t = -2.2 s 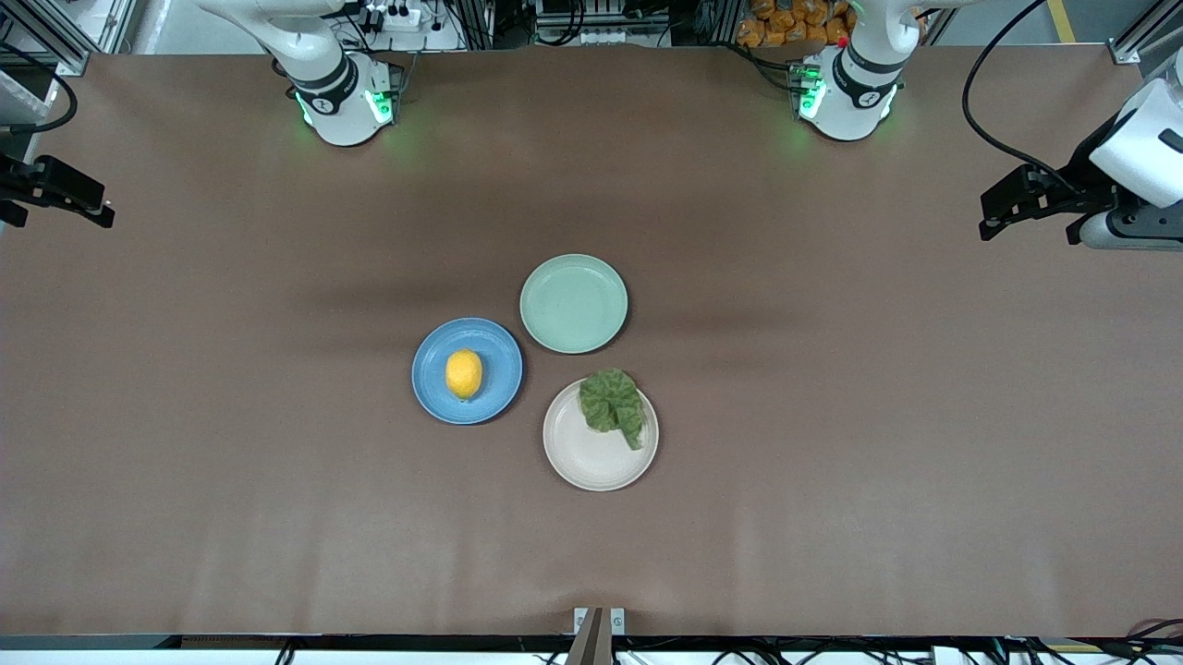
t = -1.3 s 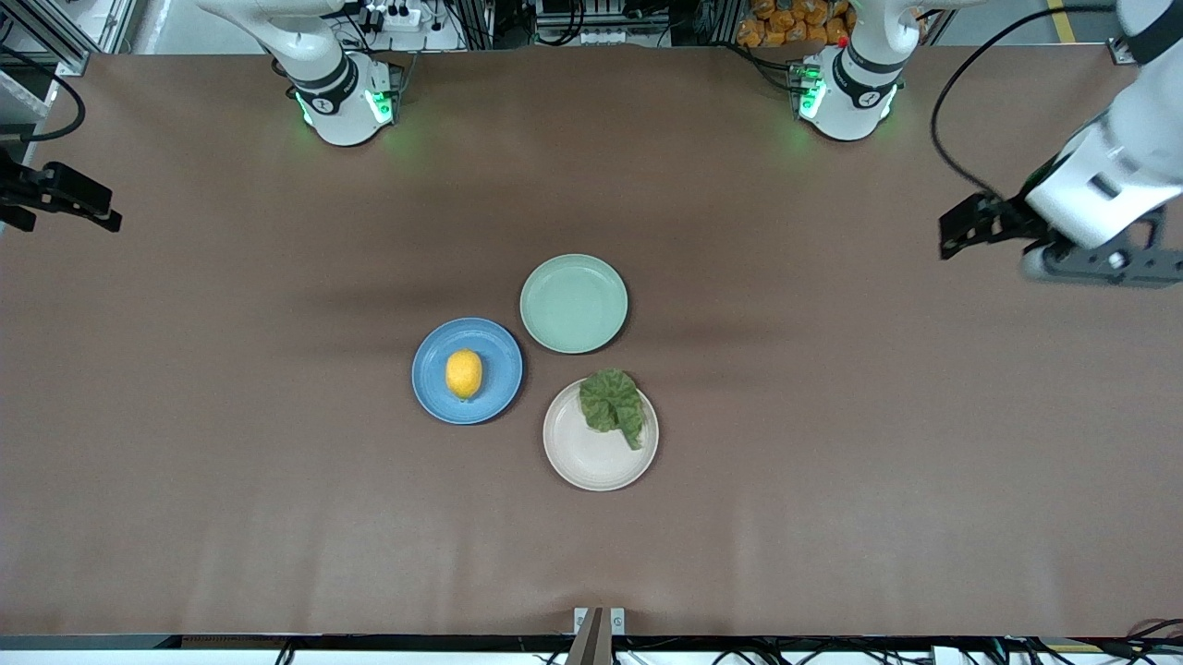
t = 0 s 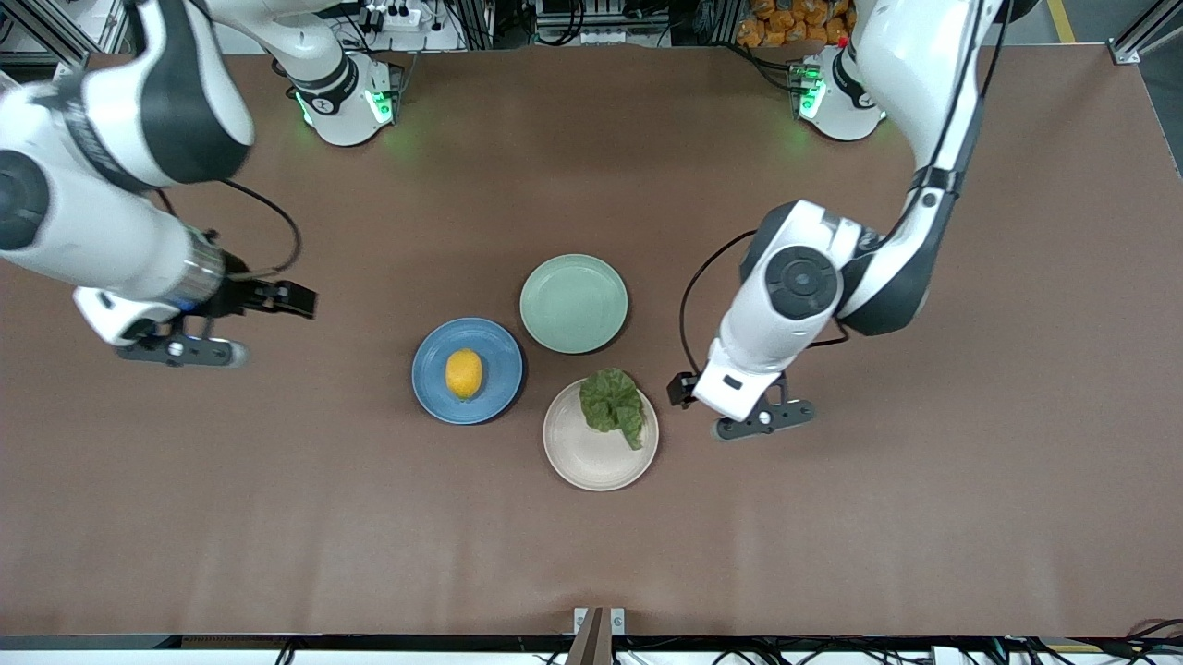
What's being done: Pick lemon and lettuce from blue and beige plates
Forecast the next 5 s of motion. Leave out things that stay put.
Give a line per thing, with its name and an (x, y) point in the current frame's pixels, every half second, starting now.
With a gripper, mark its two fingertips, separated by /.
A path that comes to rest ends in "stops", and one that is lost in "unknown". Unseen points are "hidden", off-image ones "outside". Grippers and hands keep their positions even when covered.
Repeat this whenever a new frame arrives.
yellow lemon: (464, 373) (464, 373) (464, 373) (464, 373) (464, 373) (463, 374) (461, 375) (418, 370) (351, 370) (278, 372) (253, 368)
robot's left gripper: (685, 403)/(741, 391) (643, 418)/(696, 406) (603, 422)/(652, 409) (592, 425)/(640, 415) (589, 419)/(636, 411) (578, 410)/(626, 403) (582, 410)/(629, 402) (585, 410)/(631, 403) (592, 412)/(614, 408) (616, 402)/(618, 402) (623, 378)/(625, 377)
robot's right gripper: (241, 306)/(305, 309) (342, 339)/(400, 348) (407, 361)/(459, 369) (428, 371)/(477, 377) (436, 374)/(484, 380) (439, 373)/(485, 379) (448, 375)/(478, 380) (418, 371)/(450, 377) (331, 374)/(366, 378) (256, 374)/(291, 374) (236, 372)/(270, 370)

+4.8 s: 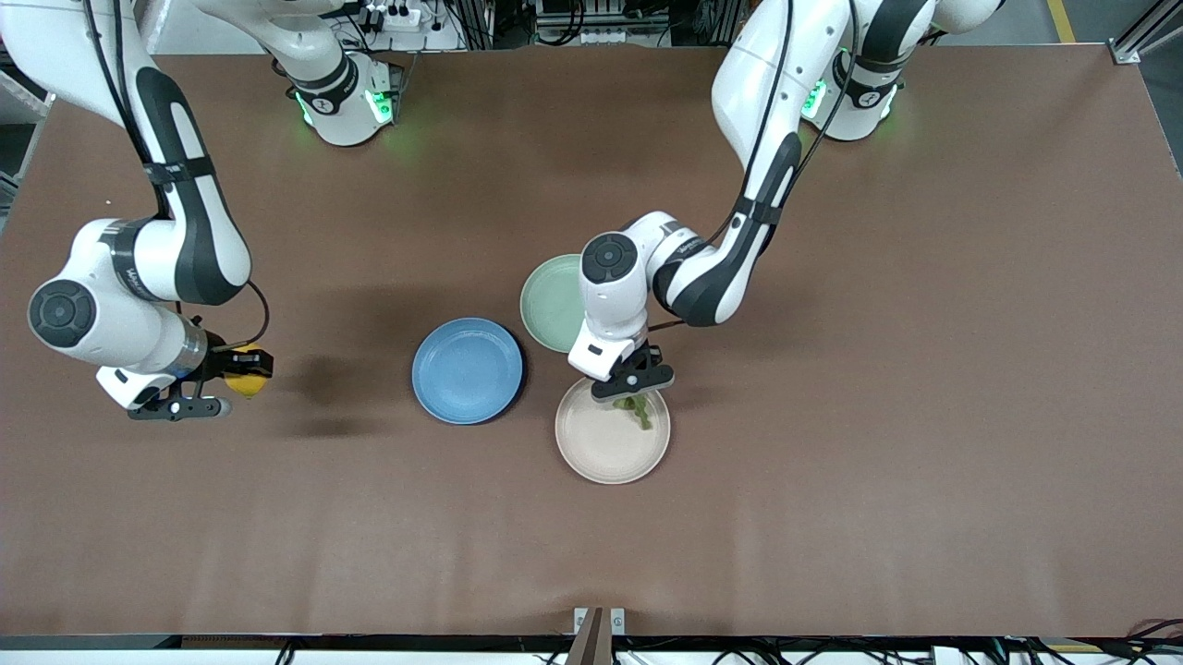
yellow lemon: (246, 371) (264, 362) (275, 362) stops
green lettuce leaf: (625, 390) (640, 394) (730, 415) (786, 418) (838, 414) (890, 411) (867, 406) (854, 407) stops
robot's left gripper: (622, 385)/(624, 385) (638, 389)/(640, 388) (718, 411)/(720, 410) (779, 413)/(781, 413) (852, 410)/(855, 409) (886, 410)/(888, 410) (879, 409)/(889, 409) (864, 409)/(915, 408) (917, 355)/(973, 350) (938, 315)/(998, 311) (984, 310)/(1052, 306)
robot's right gripper: (233, 374)/(268, 372) (250, 367)/(282, 365) (261, 367)/(292, 365) (249, 377)/(297, 374) (225, 381)/(277, 378) (185, 336)/(241, 334) (146, 305)/(207, 301) (106, 272)/(177, 268) (56, 224)/(135, 221) (39, 220)/(119, 218) (28, 212)/(109, 209)

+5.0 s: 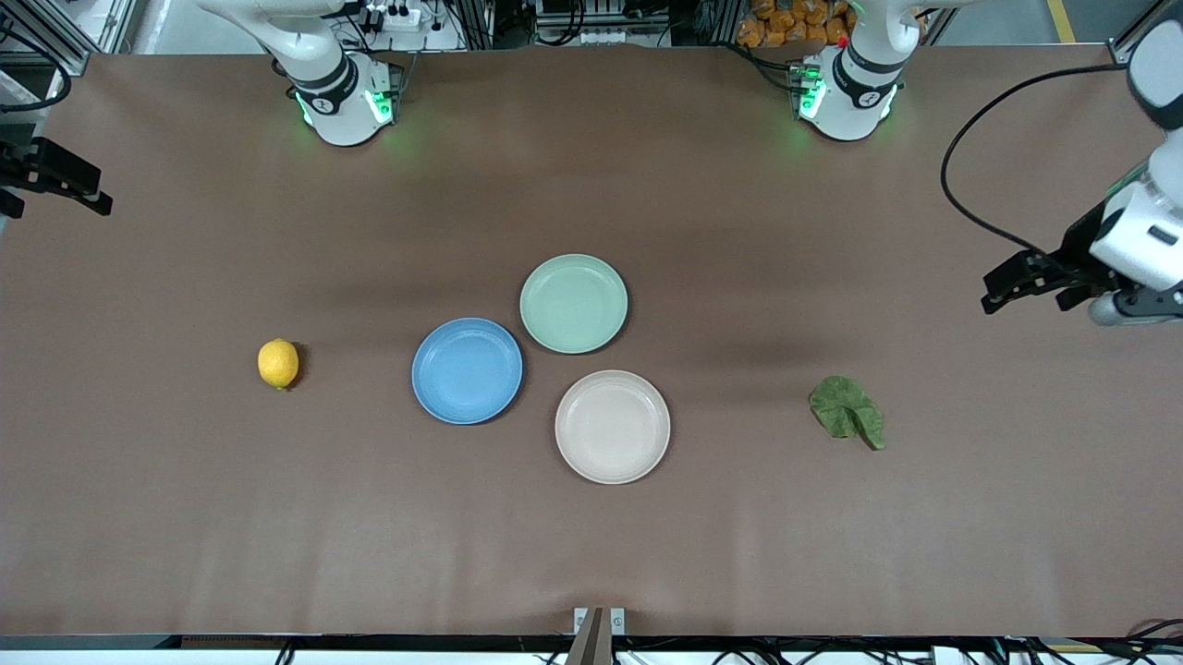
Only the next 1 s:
robot's left gripper: (986, 310)/(1054, 306) (966, 264)/(1043, 268) (962, 241)/(1044, 247)

